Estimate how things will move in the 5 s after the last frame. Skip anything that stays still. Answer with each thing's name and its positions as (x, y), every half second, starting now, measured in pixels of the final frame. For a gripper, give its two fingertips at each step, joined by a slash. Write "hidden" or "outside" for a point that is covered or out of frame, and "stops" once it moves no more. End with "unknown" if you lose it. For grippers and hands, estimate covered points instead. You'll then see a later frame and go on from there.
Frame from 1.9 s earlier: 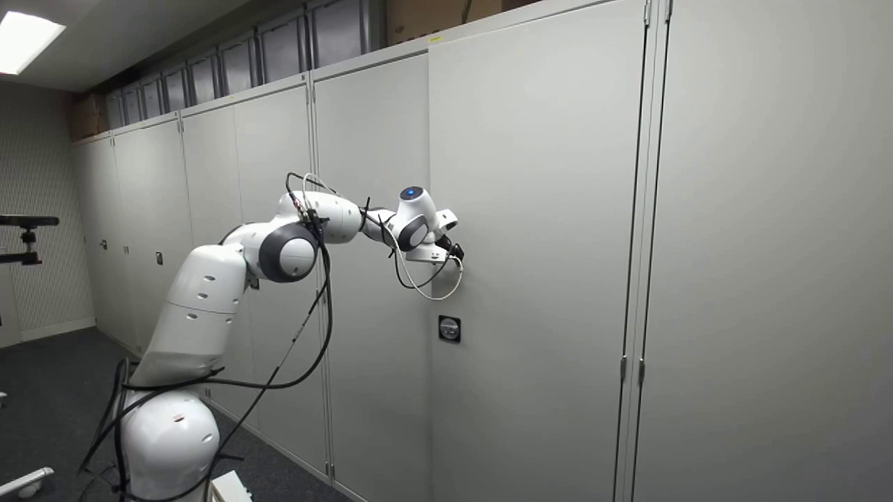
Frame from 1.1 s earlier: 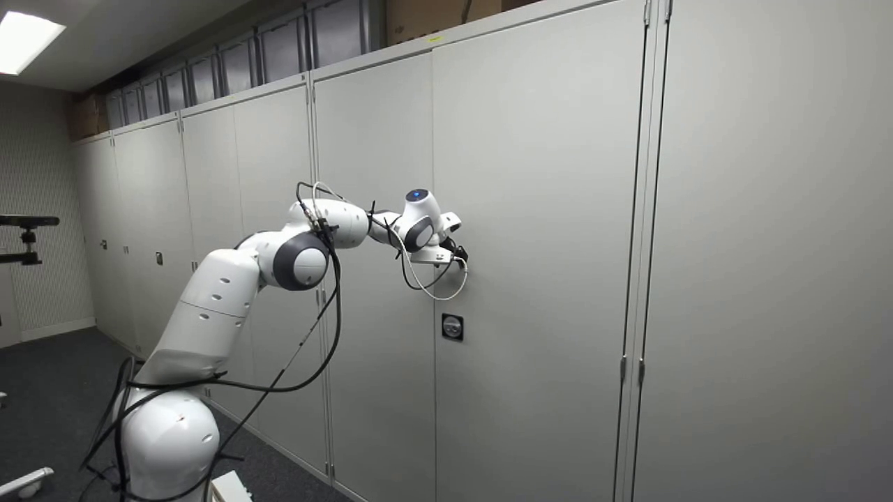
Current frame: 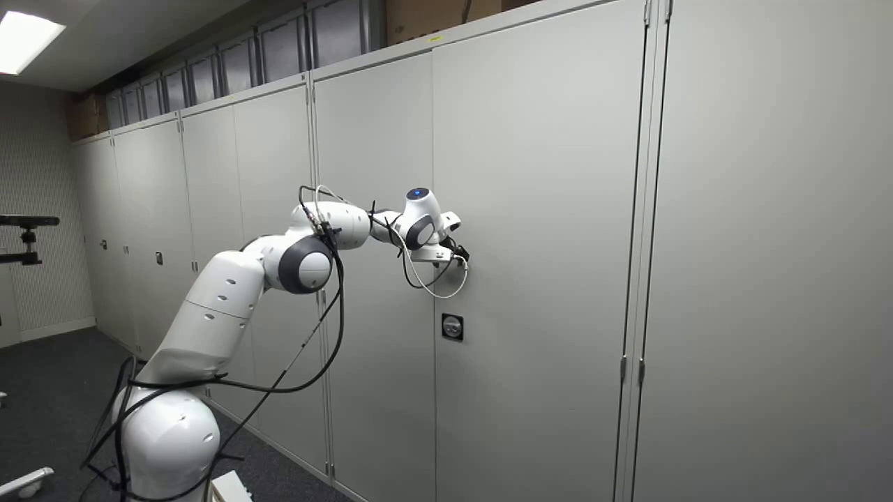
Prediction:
gripper: (462, 267)/(439, 266) (457, 267)/(435, 266) (449, 266)/(426, 266) (438, 269)/(415, 269) (426, 272)/(402, 272) (414, 277)/(390, 276) (406, 276)/(382, 275) (396, 281)/(371, 278) (383, 295)/(358, 290) (372, 308)/(346, 302) (373, 314)/(346, 310)

